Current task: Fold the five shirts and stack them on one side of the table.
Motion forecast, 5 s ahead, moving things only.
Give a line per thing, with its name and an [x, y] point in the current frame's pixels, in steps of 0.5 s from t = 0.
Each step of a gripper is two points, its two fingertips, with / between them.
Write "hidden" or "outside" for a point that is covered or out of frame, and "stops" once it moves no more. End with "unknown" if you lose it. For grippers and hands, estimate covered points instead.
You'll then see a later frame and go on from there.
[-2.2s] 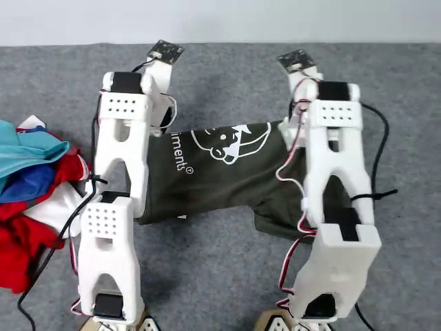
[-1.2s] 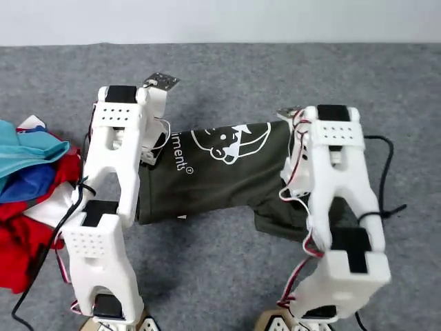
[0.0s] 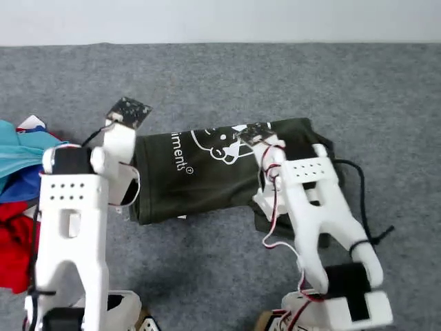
left gripper: [103, 200]/[121, 205] [104, 208]/[122, 214] [104, 206]/[122, 212] [104, 206]/[122, 212] [104, 206]/[122, 212] [104, 206]/[122, 212] [104, 206]/[122, 212] [97, 202]/[115, 207] [90, 199]/[109, 202] [84, 196]/[103, 198] [84, 196]/[103, 198]
right gripper: [287, 215]/[271, 221] [274, 197]/[259, 204] [276, 201]/[260, 208] [272, 188]/[258, 194] [269, 188]/[255, 194] [267, 191]/[253, 197] [265, 194]/[250, 201] [285, 203]/[270, 207] [306, 212]/[290, 212] [322, 218]/[307, 216] [322, 214]/[307, 211]

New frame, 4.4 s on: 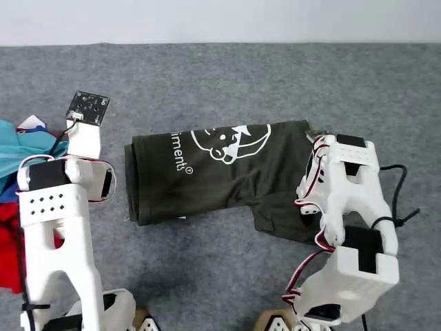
left gripper: [84, 196]/[103, 198] [84, 196]/[103, 198] [84, 197]/[104, 199] [86, 202]/[106, 206] [87, 204]/[106, 208] stops
right gripper: [322, 219]/[307, 217] [322, 214]/[307, 212] [319, 209]/[303, 207] [306, 204]/[291, 204] [319, 209]/[304, 207] [333, 217]/[318, 213] [339, 216]/[323, 212] [328, 212]/[313, 208] [320, 205]/[305, 203] [338, 215]/[323, 210] [332, 218]/[317, 213]

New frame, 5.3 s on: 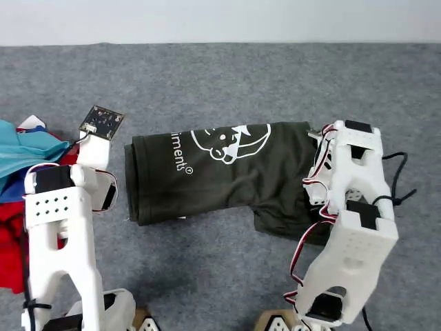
right gripper: [325, 218]/[309, 214] [326, 213]/[311, 209] [324, 213]/[309, 209] [326, 217]/[310, 214] [337, 220]/[322, 215] [334, 187]/[319, 184] [316, 153]/[301, 155] [314, 134]/[299, 137] [318, 166]/[302, 166] [319, 183]/[305, 180] [336, 188]/[321, 185]

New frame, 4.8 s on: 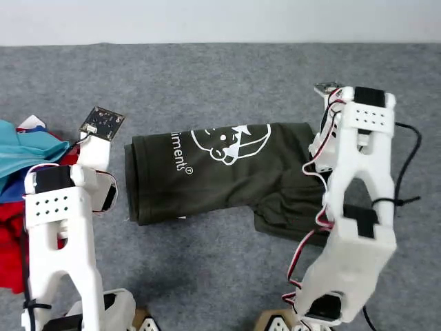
left gripper: [87, 206]/[106, 210] [83, 210]/[97, 212] [79, 214]/[88, 215] [100, 207]/[106, 209] [161, 193]/[165, 197] [220, 192]/[223, 201] [268, 200]/[267, 214] [273, 209]/[272, 222] [268, 218]/[266, 229] [266, 231]/[265, 239] [271, 186]/[277, 198]
right gripper: [331, 174]/[316, 171] [344, 210]/[329, 205] [341, 222]/[326, 218] [351, 217]/[335, 212] [394, 235]/[381, 227] [415, 255]/[403, 245] [414, 267]/[401, 256] stops

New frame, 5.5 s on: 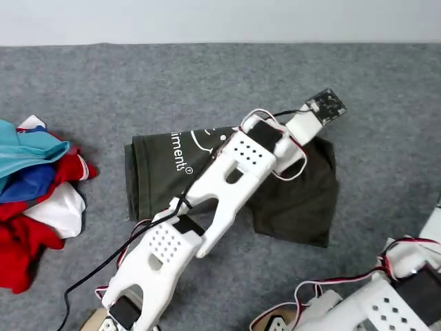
left gripper: [267, 162]/[276, 172] [223, 160]/[233, 169] [141, 165]/[154, 171] [110, 174]/[125, 178] [107, 176]/[121, 180] [109, 180]/[123, 184] [110, 184]/[125, 188] [118, 185]/[132, 190] [122, 189]/[137, 194] [125, 199]/[140, 206] [136, 214]/[150, 221]
right gripper: [413, 269]/[401, 259] [380, 268]/[365, 261] [343, 243]/[327, 238] [320, 234]/[304, 233] [309, 234]/[298, 234] [311, 210]/[305, 210] [311, 208]/[306, 208] [315, 207]/[304, 206] [318, 205]/[303, 204] [322, 199]/[308, 197] [332, 191]/[325, 190]

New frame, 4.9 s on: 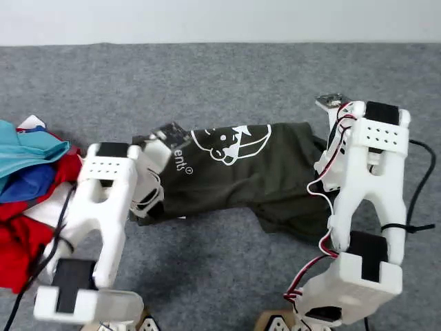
dark green printed T-shirt: [238, 179] [242, 176] [246, 171] [245, 176] [241, 187] [241, 185] [238, 142] [254, 98] [249, 123] [240, 126] [252, 162]
left gripper: [132, 210]/[150, 220] [136, 203]/[143, 207] [126, 174]/[132, 178] [131, 173]/[136, 177] [145, 191]/[150, 195] [139, 177]/[144, 181] [99, 77]/[104, 81] [45, 11]/[54, 12] [60, 12]/[67, 15] [58, 25]/[64, 31] [90, 56]/[101, 65]
right gripper: [333, 192]/[325, 190] [337, 177]/[331, 176] [348, 150]/[343, 149] [355, 137]/[349, 136] [358, 133]/[353, 132] [367, 132]/[361, 132] [410, 75]/[404, 74] [436, 30]/[431, 30] [434, 60]/[428, 60] [431, 116]/[425, 115] [440, 134]/[434, 132]

